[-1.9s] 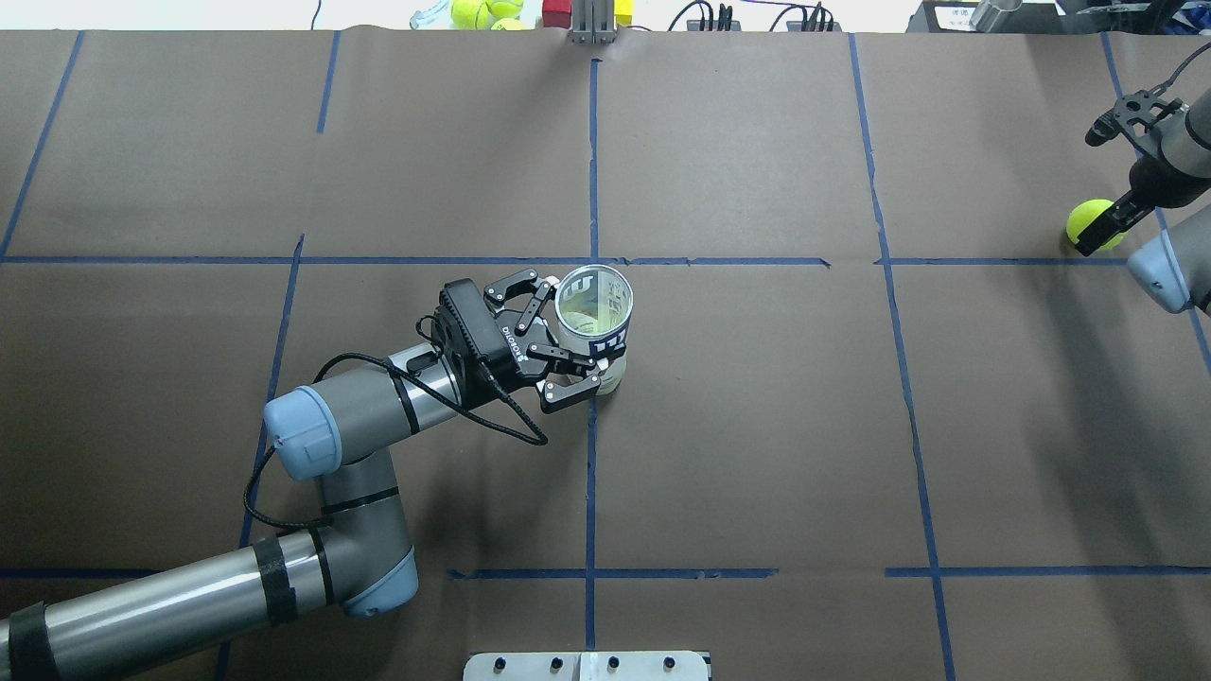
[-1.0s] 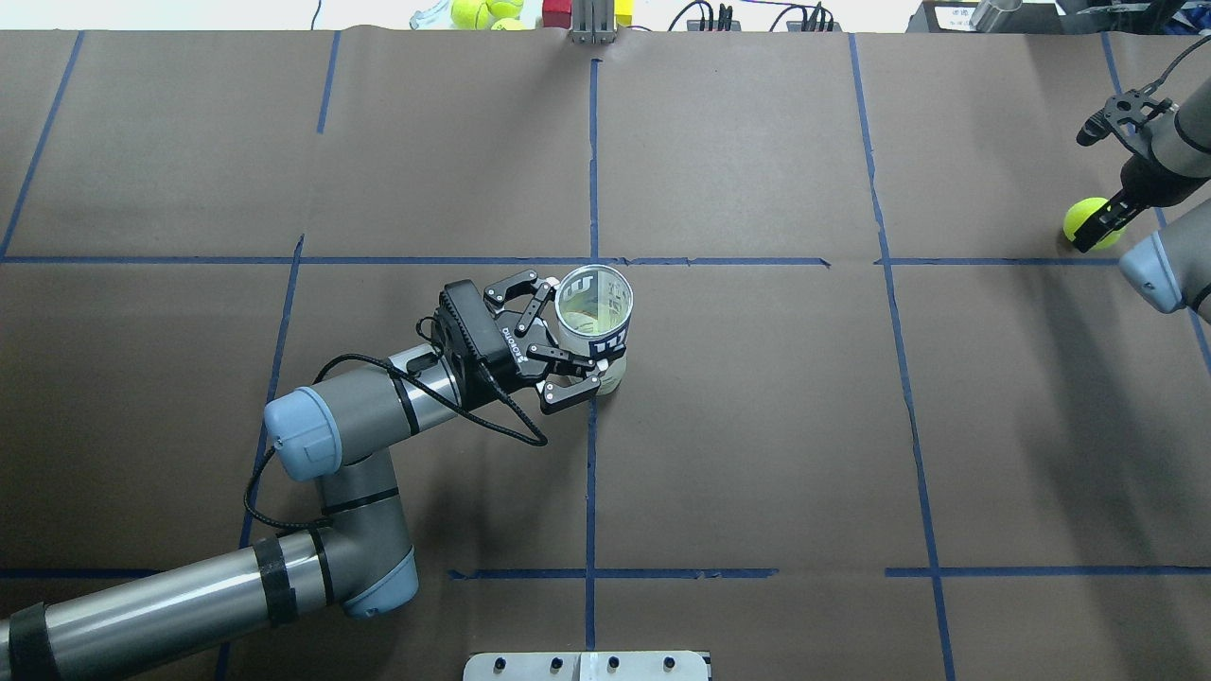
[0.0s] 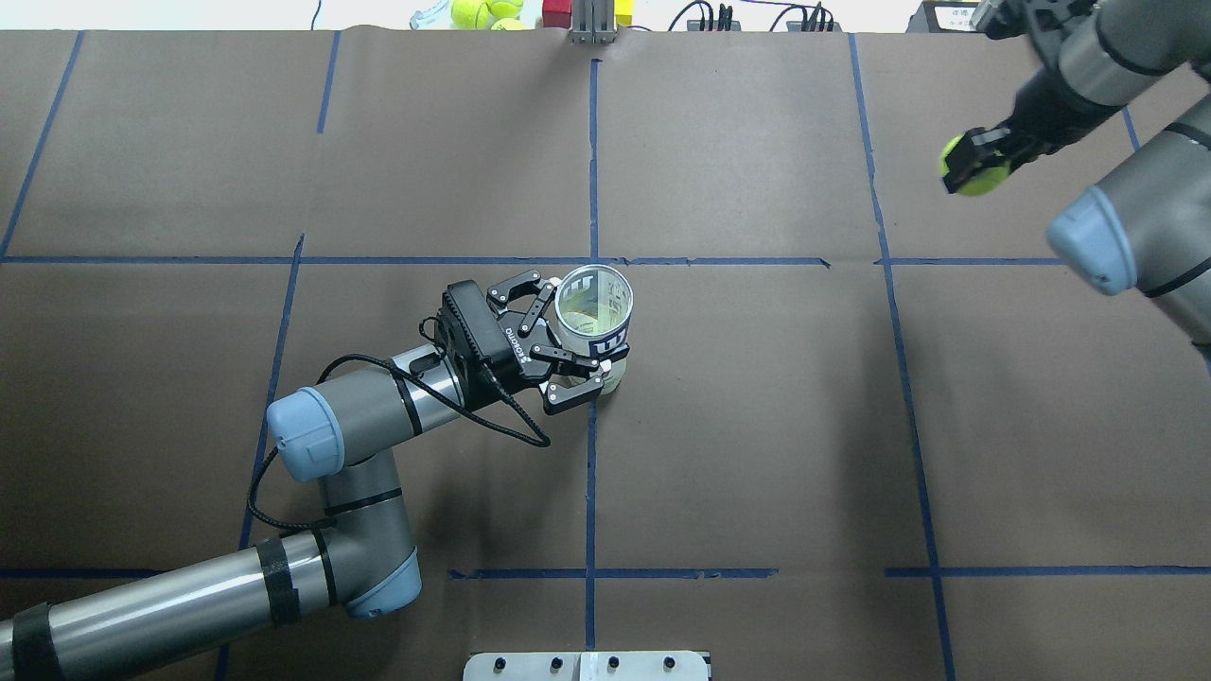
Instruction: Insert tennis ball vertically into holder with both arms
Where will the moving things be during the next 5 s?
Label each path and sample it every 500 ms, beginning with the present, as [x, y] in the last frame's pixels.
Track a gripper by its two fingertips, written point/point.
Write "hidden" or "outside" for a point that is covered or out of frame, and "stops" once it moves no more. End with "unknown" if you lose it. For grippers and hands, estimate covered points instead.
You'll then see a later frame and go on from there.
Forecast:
yellow tennis ball: [974, 163] [824, 199] [706, 240] [654, 255] [616, 282] [600, 288] [594, 299] [594, 331] stops
robot's right gripper: [962, 185]/[1006, 171] [778, 211]/[830, 211] [678, 250]/[738, 253] [616, 264]/[679, 271] [584, 291]/[647, 297] [567, 296]/[630, 302] [557, 293]/[624, 300] [544, 290]/[637, 299] [544, 290]/[637, 300] [554, 278]/[647, 287] [604, 246]/[696, 250]

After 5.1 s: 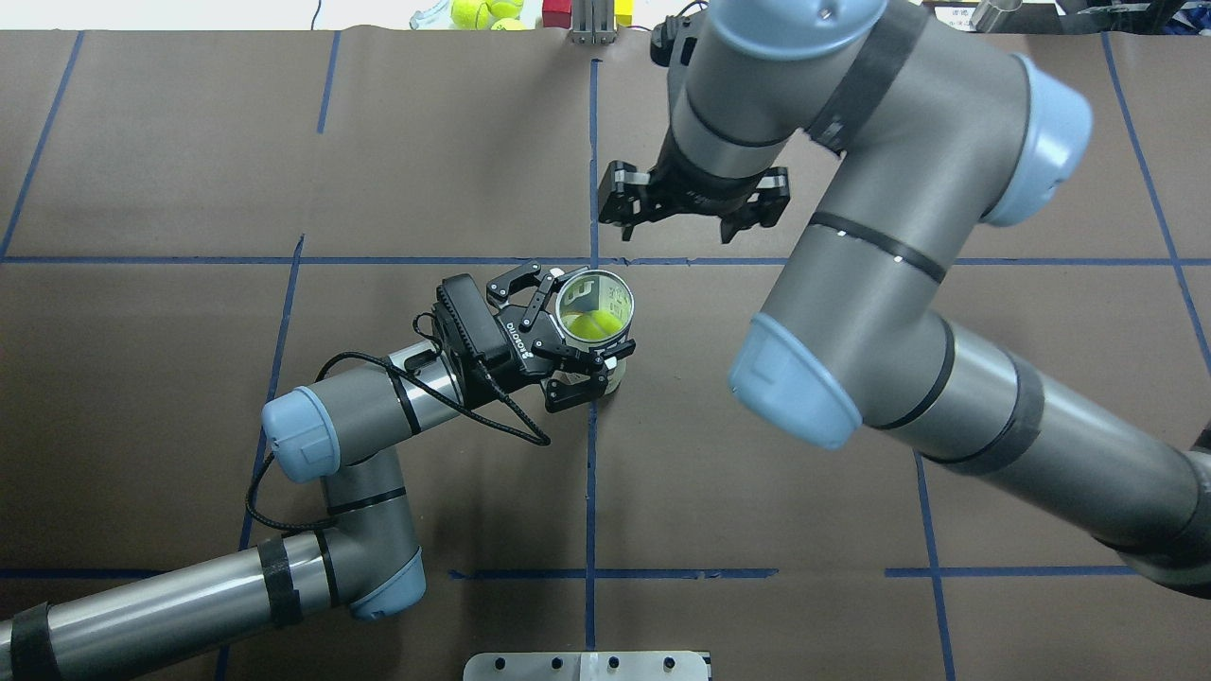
robot's left gripper: [592, 276]/[633, 342] [599, 263]/[642, 331] [581, 214]/[628, 283] [503, 143]/[554, 206] [386, 111]/[441, 160] [222, 59]/[278, 100] [5, 59]/[64, 96] outside outside outside outside
robot's right gripper: [619, 238]/[709, 240] [684, 206]/[773, 202] [797, 178]/[882, 164] [945, 164]/[1024, 137] [1113, 162]/[1190, 127] outside outside outside outside stops

